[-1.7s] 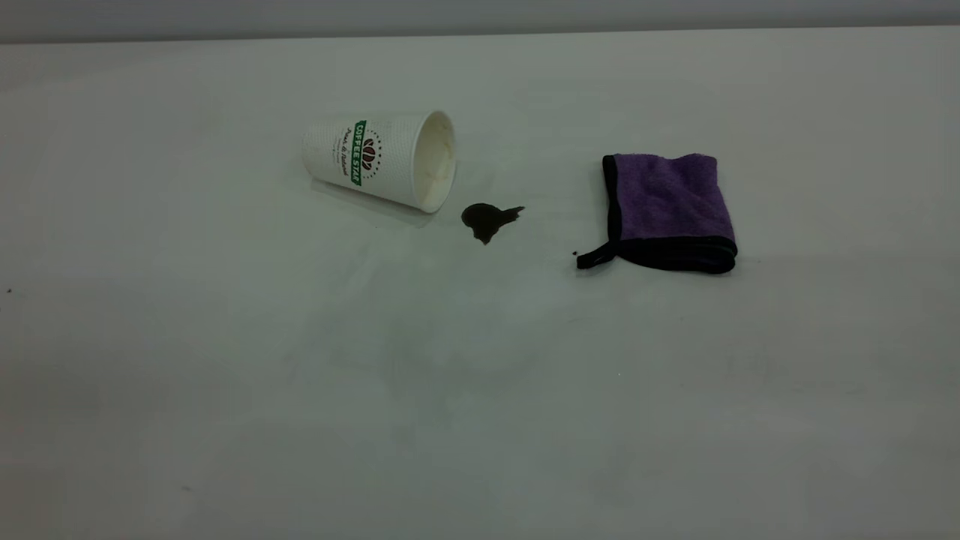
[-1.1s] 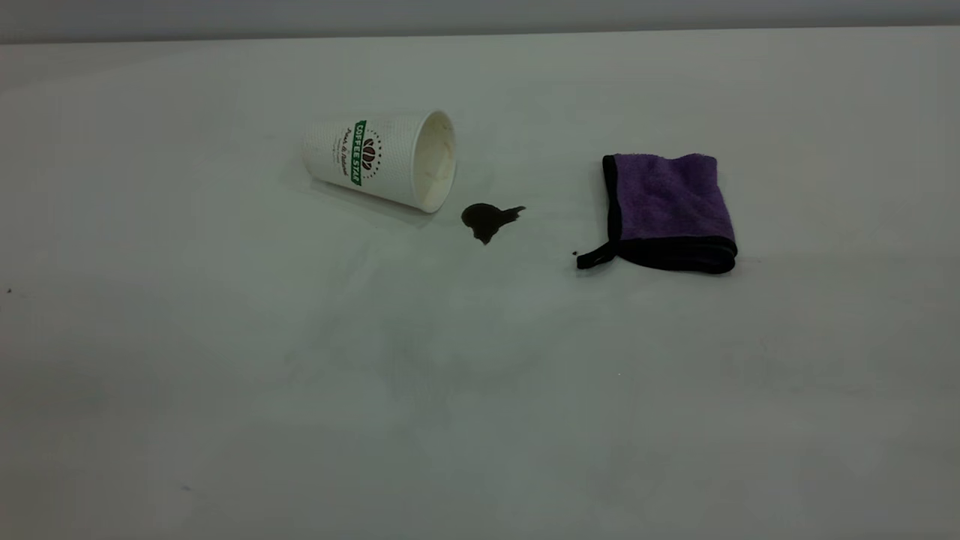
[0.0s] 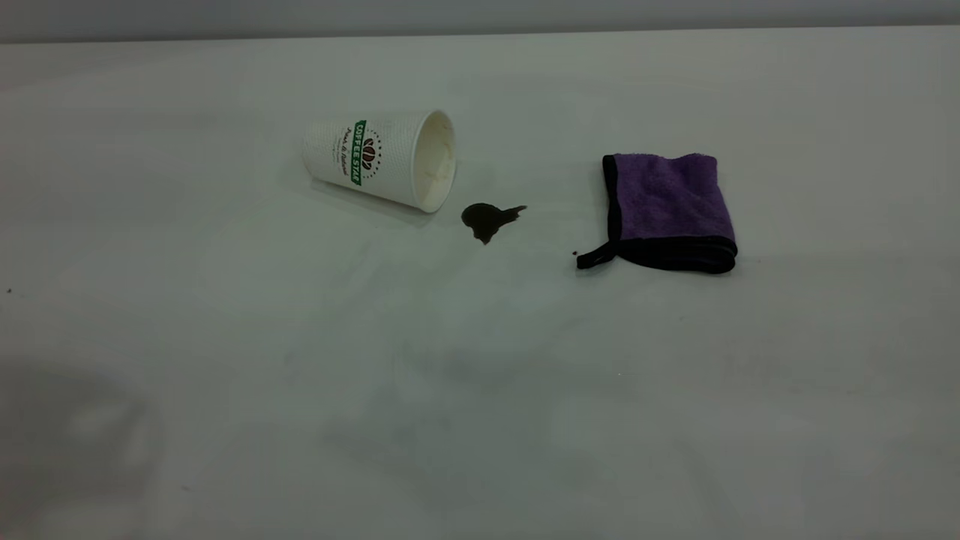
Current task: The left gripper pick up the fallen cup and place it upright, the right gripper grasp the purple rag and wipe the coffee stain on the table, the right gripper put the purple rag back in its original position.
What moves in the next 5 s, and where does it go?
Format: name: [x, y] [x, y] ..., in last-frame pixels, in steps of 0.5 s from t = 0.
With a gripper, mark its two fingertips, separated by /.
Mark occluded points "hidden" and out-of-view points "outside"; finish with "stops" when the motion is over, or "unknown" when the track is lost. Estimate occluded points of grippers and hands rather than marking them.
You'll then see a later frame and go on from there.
white paper cup: [384, 159] [384, 159] [384, 159] [384, 159] [384, 159] [371, 156] [346, 144] [311, 132] [293, 158] stops
robot's left gripper: outside [178, 15]/[254, 35] [406, 60]/[469, 90] [384, 59]/[445, 91] [386, 99]/[443, 132] [374, 110]/[413, 134] [328, 97]/[331, 99] [252, 70]/[254, 71] [235, 114]/[237, 114] [229, 121]/[246, 122] [205, 49]/[248, 51]

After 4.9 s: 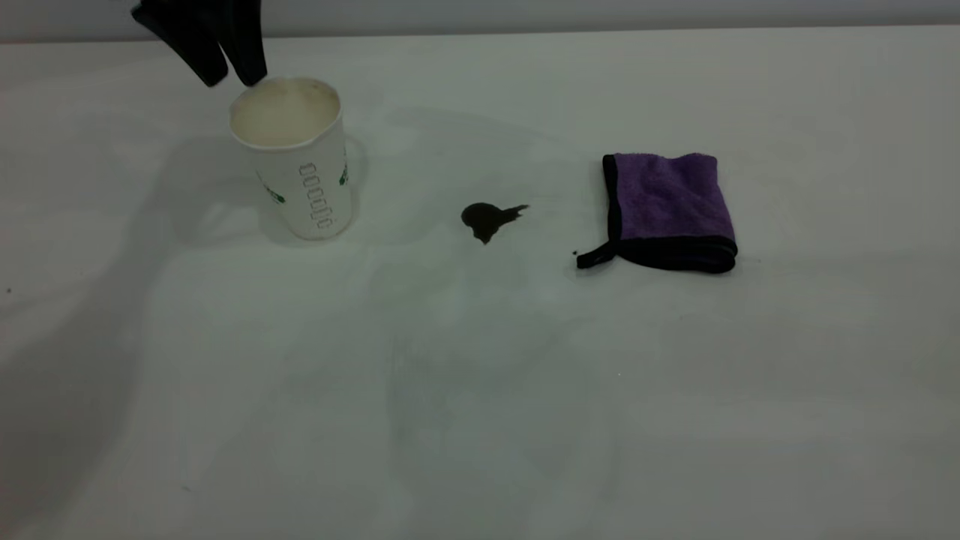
robot's left gripper: [205, 82]/[248, 83] outside outside outside outside outside outside outside stops
robot's right gripper: outside outside outside outside outside outside outside outside [843, 49]/[911, 33] [693, 214]/[753, 196] [643, 187]/[694, 169]

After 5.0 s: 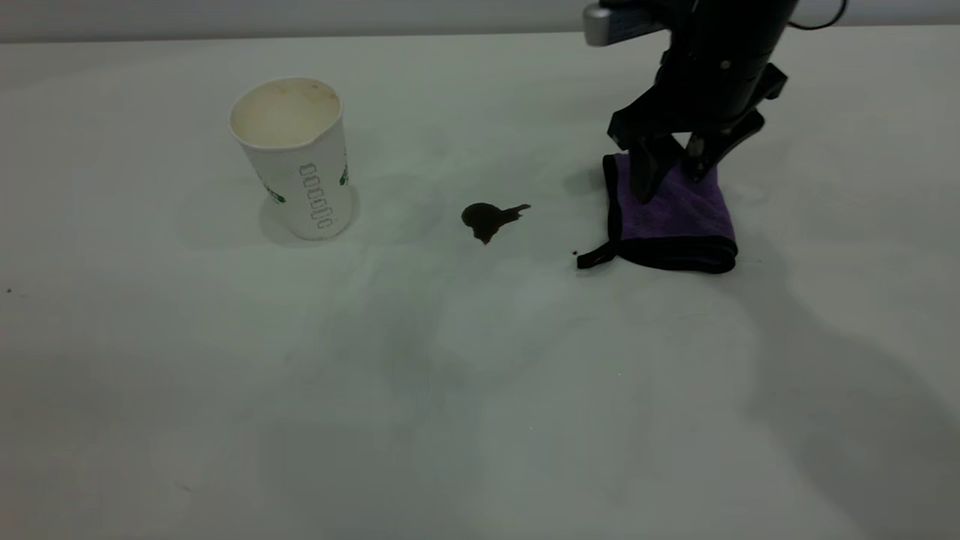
purple rag with black trim: [669, 213] [668, 213] [575, 202] [452, 247] [410, 306] [463, 300] [585, 205] [483, 273] [432, 373] [611, 278] [745, 206]
robot's right gripper: [641, 186]/[692, 167] [661, 217]/[691, 202] [573, 204]/[577, 203] [456, 229]/[459, 228] [368, 368]/[372, 365] [473, 272]/[477, 270] [616, 192]/[621, 192] [465, 260]/[471, 259] [414, 362]/[420, 358] [649, 234]/[655, 232] [737, 203]/[757, 201]

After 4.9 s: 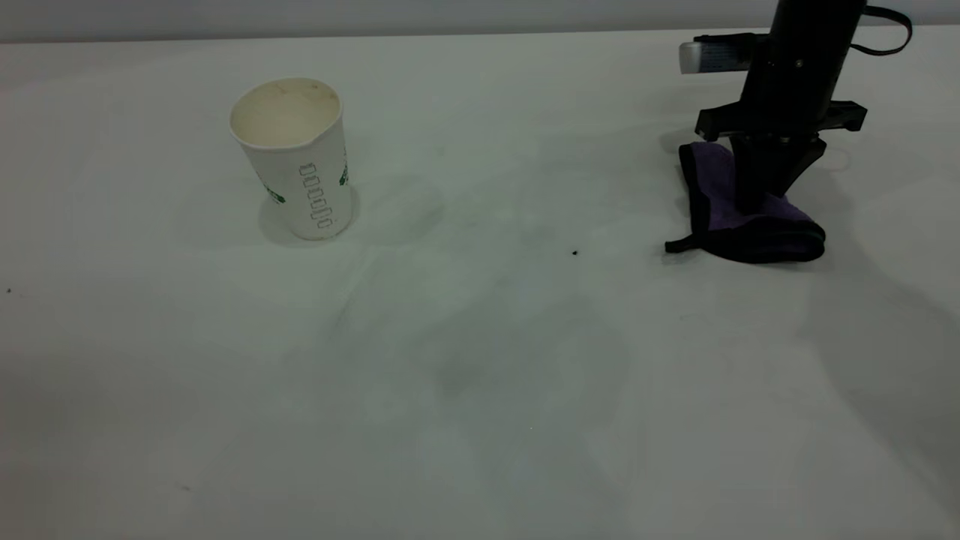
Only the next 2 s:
robot's right gripper: [748, 203]/[760, 201] [709, 92]/[744, 94] outside outside outside

